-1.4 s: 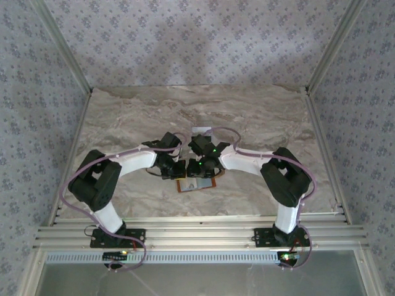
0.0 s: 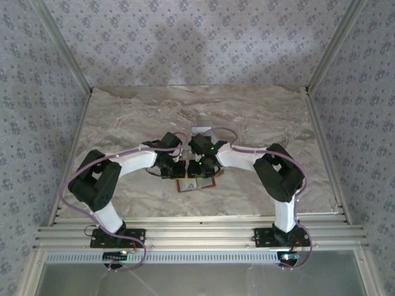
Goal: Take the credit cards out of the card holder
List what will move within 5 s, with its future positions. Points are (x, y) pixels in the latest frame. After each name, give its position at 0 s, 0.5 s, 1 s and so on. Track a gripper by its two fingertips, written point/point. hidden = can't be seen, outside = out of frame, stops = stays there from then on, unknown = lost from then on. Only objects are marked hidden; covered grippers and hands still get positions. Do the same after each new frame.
white patterned credit card: (189, 181) (189, 180) (188, 179) (188, 179) (190, 178) (197, 176) hidden hidden hidden hidden hidden
robot's left gripper: (183, 177)/(183, 177) (182, 177)/(183, 177) (182, 177)/(182, 177) (181, 177)/(181, 177) (181, 177)/(181, 177) (180, 177)/(181, 177) (176, 175)/(177, 175) (166, 174)/(168, 174) (161, 176)/(163, 176) stops
robot's right gripper: (191, 177)/(197, 177) (192, 175)/(196, 176) (191, 174)/(193, 175) (189, 175)/(191, 176) (194, 173)/(195, 174) (203, 170)/(204, 170) (210, 155)/(210, 155) (211, 143)/(211, 143) (205, 128)/(205, 128) (201, 129)/(201, 129) (202, 135)/(202, 135)

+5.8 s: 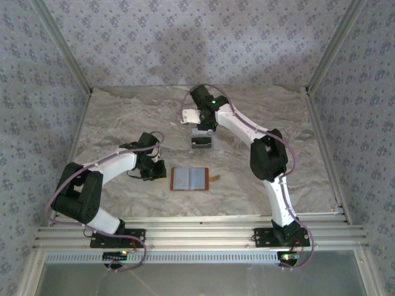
brown leather card holder: (189, 179) (191, 179) (194, 179) (194, 179) (194, 179) (194, 179) (198, 178) (203, 178) (208, 177) (215, 176) (215, 176)
robot's left gripper: (162, 177)/(164, 177) (170, 182)/(171, 181) (171, 181)/(172, 181) (159, 172)/(162, 171) (157, 174)/(160, 173) (158, 174)/(161, 173) (158, 174)/(161, 173) (159, 174)/(162, 173) (160, 173)/(163, 172) stops
robot's right gripper: (203, 124)/(203, 120) (199, 124)/(201, 119) (197, 143)/(201, 139) (184, 166)/(189, 165) (174, 177)/(180, 177) (176, 180)/(182, 180) (180, 179)/(187, 179) (188, 179)/(195, 178) (198, 179)/(206, 177) (206, 176)/(215, 173) (220, 173)/(229, 171)

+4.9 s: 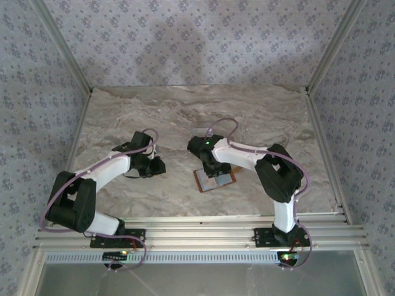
brown leather card holder: (215, 176) (215, 176) (205, 178) (192, 181) stops
pink patterned credit card: (208, 178) (208, 178) (197, 179) (184, 181) (184, 181) (184, 181) (185, 181) (186, 181) stops
robot's left gripper: (161, 173)/(164, 172) (164, 172)/(167, 171) (174, 172)/(177, 172) (176, 175)/(180, 174) (176, 178)/(179, 178) (176, 178)/(178, 178) (176, 178)/(178, 178) (176, 178)/(178, 178) (176, 178)/(178, 178) (179, 175)/(180, 175) (181, 178)/(181, 178)
robot's right gripper: (217, 173)/(225, 171) (226, 176)/(236, 175) (216, 180)/(223, 180) (207, 183)/(213, 183) (208, 178)/(216, 178) (189, 173)/(195, 173) (185, 176)/(190, 177) (188, 177)/(193, 178) (190, 178)/(195, 178) stops

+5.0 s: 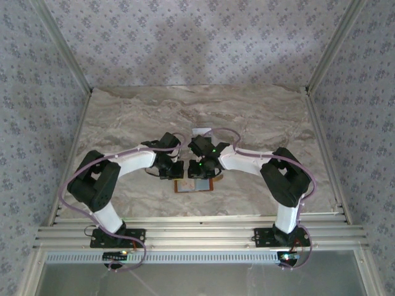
pink patterned credit card: (188, 180) (188, 180) (188, 180) (189, 180) (190, 179) (198, 178) hidden hidden hidden hidden hidden
robot's left gripper: (181, 178)/(181, 178) (181, 178)/(181, 178) (181, 178)/(181, 178) (182, 178)/(182, 178) (182, 177)/(183, 177) (183, 177)/(183, 177) (178, 177)/(180, 177) (172, 169)/(175, 169) (159, 174)/(164, 173) (156, 173)/(161, 172) (155, 174)/(160, 173)
robot's right gripper: (192, 177)/(196, 177) (192, 178)/(196, 178) (192, 178)/(196, 179) (191, 177)/(193, 178) (194, 176)/(194, 176) (202, 174)/(202, 174) (209, 166)/(209, 166) (209, 150)/(210, 149) (210, 137)/(210, 136) (203, 122)/(203, 122) (202, 124)/(202, 124)

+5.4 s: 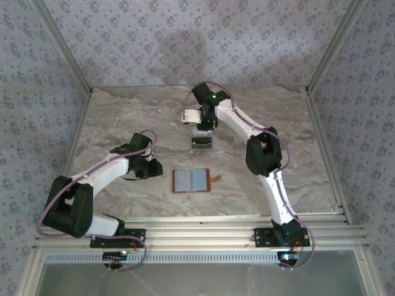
brown leather card holder: (191, 180) (191, 180) (191, 180) (191, 180) (191, 180) (191, 180) (194, 180) (200, 180) (209, 178) stops
robot's left gripper: (156, 174)/(160, 173) (156, 173)/(161, 172) (155, 172)/(160, 171) (153, 167)/(158, 165) (154, 166)/(159, 163) (154, 168)/(159, 165) (154, 168)/(160, 166) (155, 168)/(160, 166) (155, 169)/(160, 166) (155, 169)/(160, 166) (158, 170)/(164, 168)
robot's right gripper: (202, 128)/(202, 125) (200, 118)/(201, 115) (196, 113)/(198, 107) (187, 142)/(191, 140) (173, 174)/(177, 173) (172, 182)/(177, 181) (176, 182)/(181, 181) (184, 182)/(191, 180) (194, 182)/(202, 179) (195, 178)/(204, 176) (200, 181)/(209, 179)

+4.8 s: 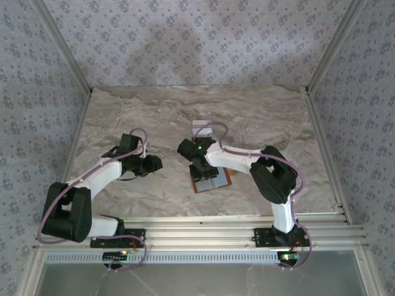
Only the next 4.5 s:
brown leather card holder: (211, 178) (205, 179) (199, 180) stops
robot's left gripper: (156, 169)/(162, 167) (161, 171)/(167, 168) (165, 173)/(170, 171) (176, 177)/(178, 176) (180, 177)/(182, 176) (182, 174)/(184, 174) (185, 173)/(186, 173) (193, 174)/(195, 173) (206, 180)/(208, 180) (207, 176)/(209, 175)
robot's right gripper: (200, 178)/(209, 176) (200, 181)/(205, 180) (193, 182)/(193, 182) (190, 180)/(191, 180) (190, 181)/(191, 181) (189, 180)/(192, 180) (192, 177)/(199, 178) (216, 175)/(222, 177) (221, 175)/(228, 177) (220, 174)/(227, 176)

